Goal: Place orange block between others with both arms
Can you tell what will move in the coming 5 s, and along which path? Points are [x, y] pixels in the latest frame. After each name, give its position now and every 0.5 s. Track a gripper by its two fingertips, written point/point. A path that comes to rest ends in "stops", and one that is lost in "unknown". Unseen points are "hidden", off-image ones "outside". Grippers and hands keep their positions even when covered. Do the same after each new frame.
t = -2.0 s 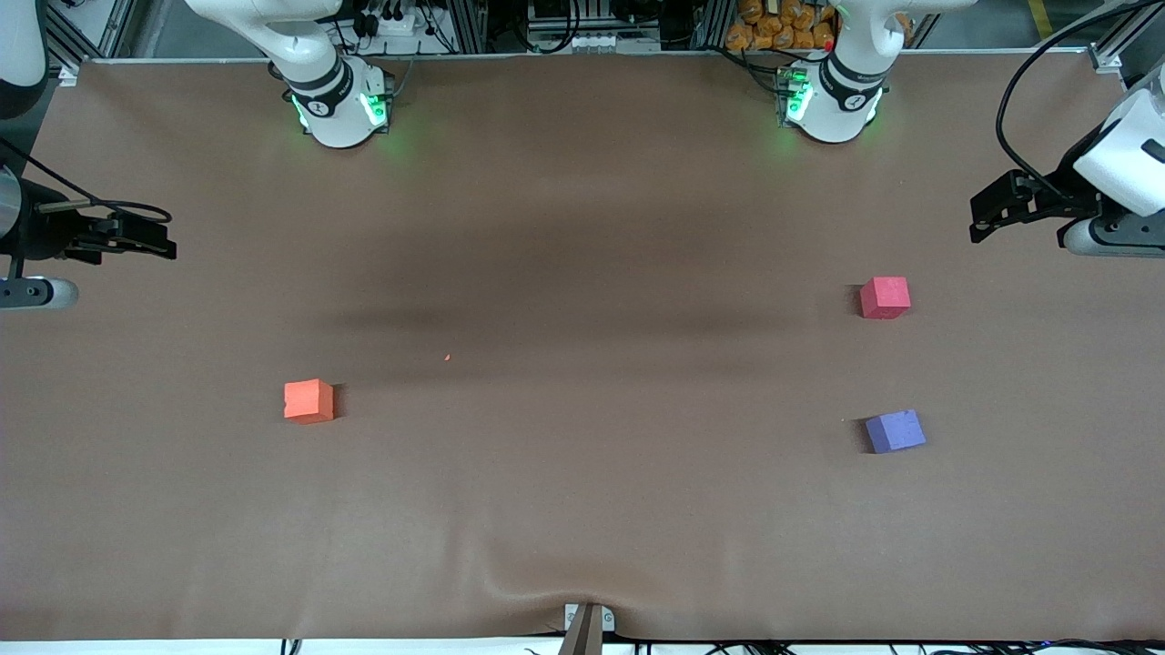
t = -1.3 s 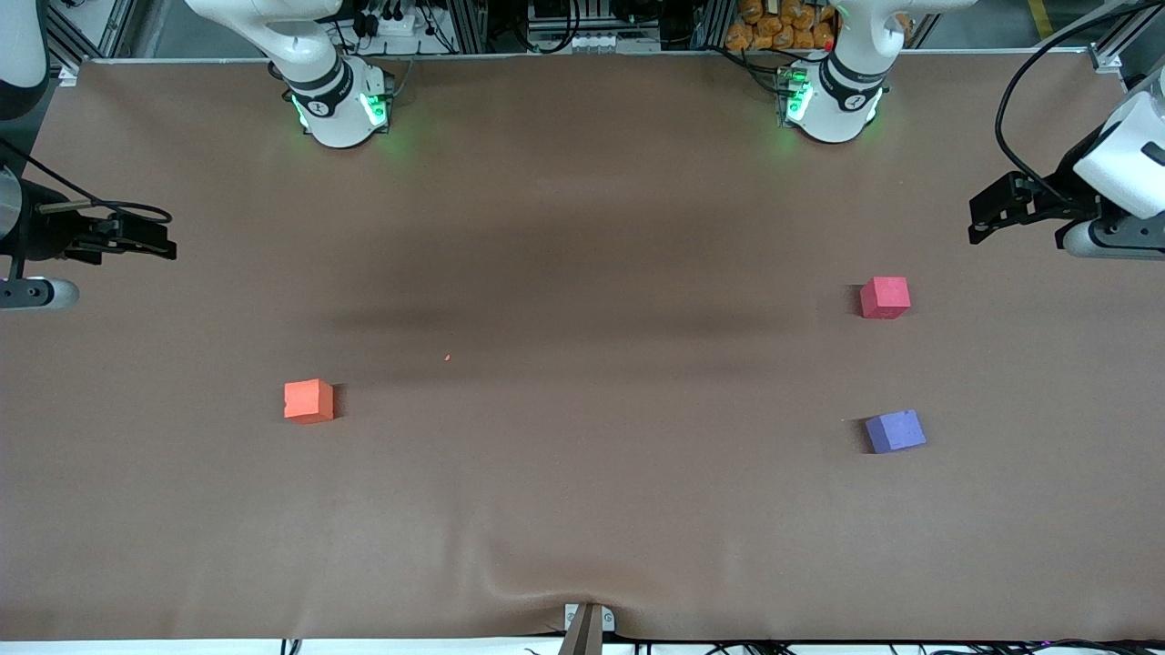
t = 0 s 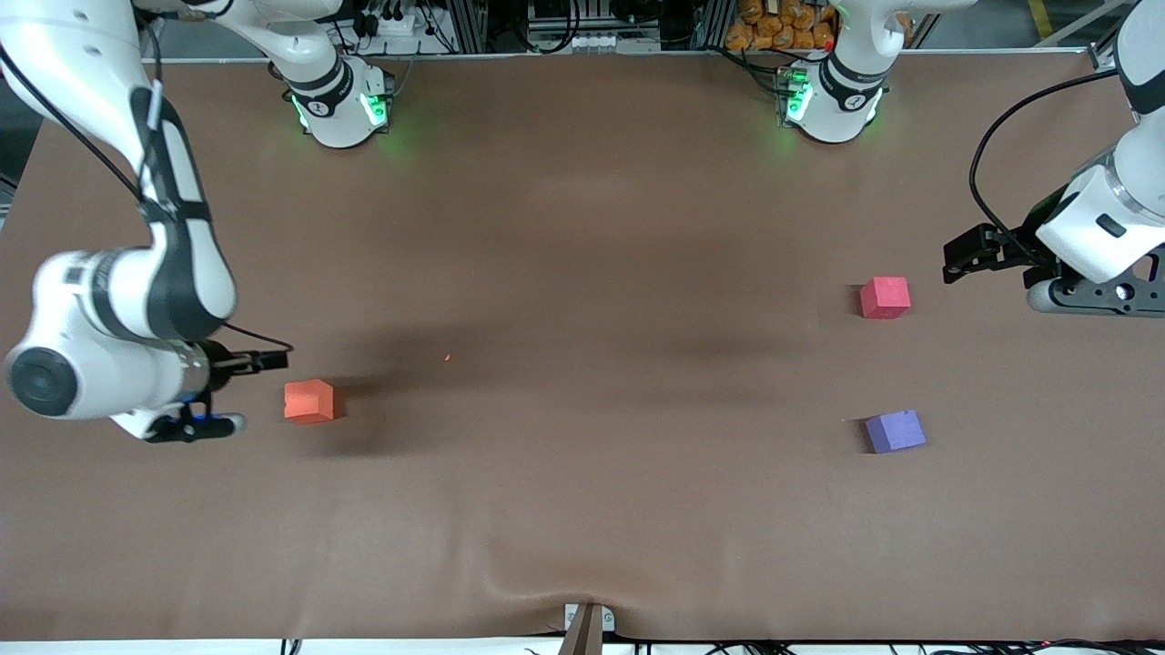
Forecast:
orange block: [309, 400] [309, 400] [309, 400] [309, 400] [310, 401] [328, 407] [383, 413] [444, 394] [504, 374] [552, 358] [552, 358]
robot's left gripper: [948, 278]/[1022, 282] [937, 280]/[1010, 283] [920, 287]/[990, 290] [939, 291]/[1008, 291] [943, 313]/[1012, 314] [938, 326]/[1005, 326] [930, 324]/[997, 325] [917, 323]/[983, 325] [884, 325]/[949, 327] [849, 327]/[912, 327] [765, 338]/[825, 330]
robot's right gripper: [231, 364]/[284, 359] [268, 390]/[317, 384] [276, 396]/[324, 391] [278, 402]/[324, 397] [282, 397]/[326, 392] [303, 405]/[330, 401] [376, 413]/[404, 403] [457, 387]/[485, 379] [514, 364]/[545, 360] [528, 350]/[572, 348] [491, 365]/[538, 366]

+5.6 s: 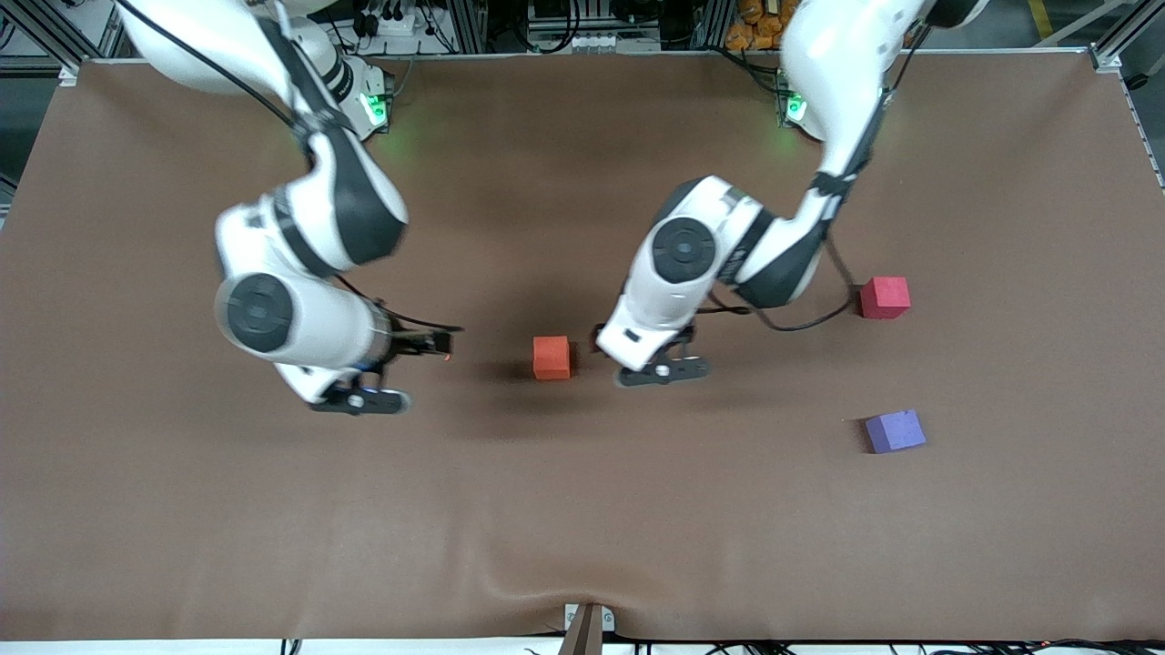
orange block: [552, 358] [552, 358] [552, 358] [552, 358] [562, 362] hidden hidden hidden [864, 362] [884, 365] [886, 366]
robot's left gripper: [608, 351]/[661, 345] [545, 357]/[595, 354] [530, 367]/[578, 366] [526, 355]/[567, 354] [565, 372]/[594, 366] [688, 413]/[714, 401] [769, 383]/[797, 375] [828, 362]/[856, 357] [849, 359]/[877, 354] [871, 362]/[899, 359] [863, 366]/[891, 363]
robot's right gripper: [385, 346]/[441, 347] [255, 317]/[316, 318] [166, 318]/[231, 315] [120, 317]/[185, 316] [112, 314]/[178, 314] [114, 313]/[180, 313] [115, 313]/[181, 313] [115, 313]/[181, 312] [108, 294]/[175, 293] stops

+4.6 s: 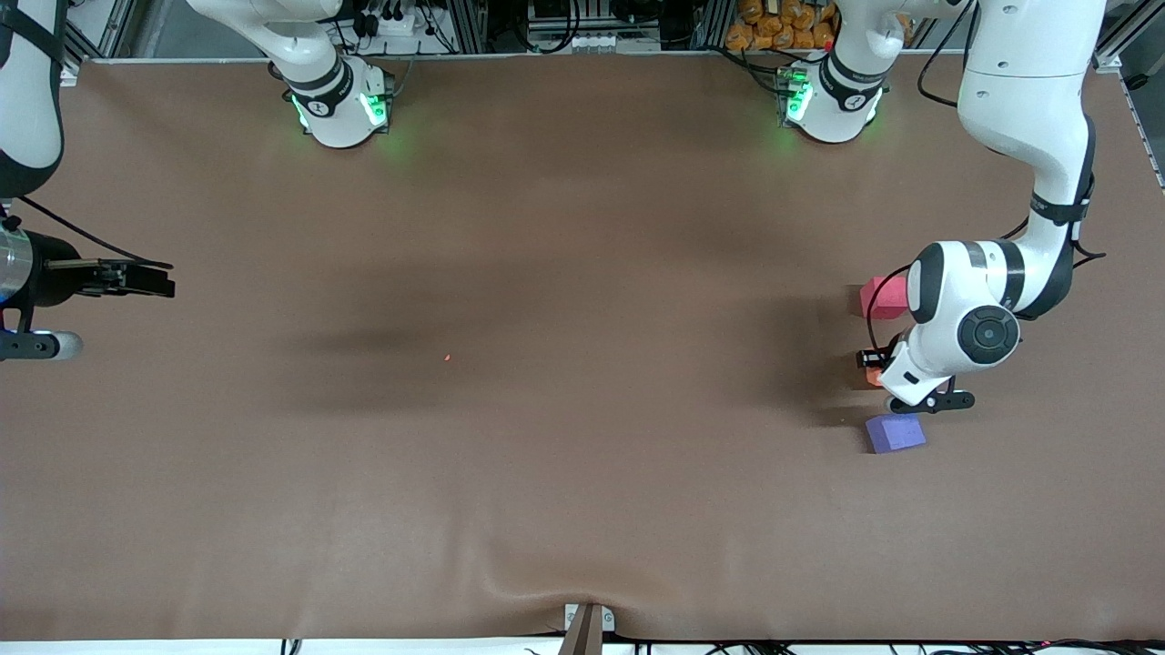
robot's left gripper: [869, 362]/[897, 359] [861, 366]/[889, 363] [867, 365]/[895, 364] [862, 364]/[900, 362] [867, 362]/[916, 360] [931, 331]/[984, 320] [955, 331]/[1002, 309] [969, 306]/[1027, 287] [1001, 236]/[1075, 234] [995, 207]/[1074, 211] [989, 213]/[1066, 217]
robot's right gripper: [104, 289]/[171, 289] [105, 290]/[172, 290] [108, 290]/[174, 291] [109, 291]/[175, 291] [107, 293]/[173, 293] [92, 295]/[159, 297] [92, 294]/[159, 301] [82, 295]/[148, 304] [65, 293]/[131, 304] stops

